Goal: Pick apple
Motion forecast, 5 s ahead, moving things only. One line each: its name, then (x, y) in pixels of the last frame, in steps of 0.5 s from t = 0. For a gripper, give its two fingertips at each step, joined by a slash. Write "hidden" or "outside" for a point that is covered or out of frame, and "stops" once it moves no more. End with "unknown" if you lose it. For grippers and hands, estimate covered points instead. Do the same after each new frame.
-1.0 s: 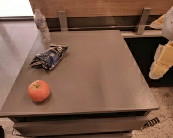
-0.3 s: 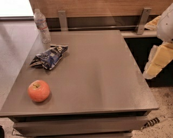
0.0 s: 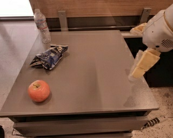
gripper: (131, 31)/(130, 79) (107, 37)/(106, 83) (87, 43)/(86, 87) (74, 48)/(72, 91) (69, 51)/(67, 95) (63, 56)/(60, 101) (57, 65)/(52, 108) (52, 71)/(47, 113) (48, 74)/(42, 116) (41, 79)/(36, 107) (38, 82)/(33, 103)

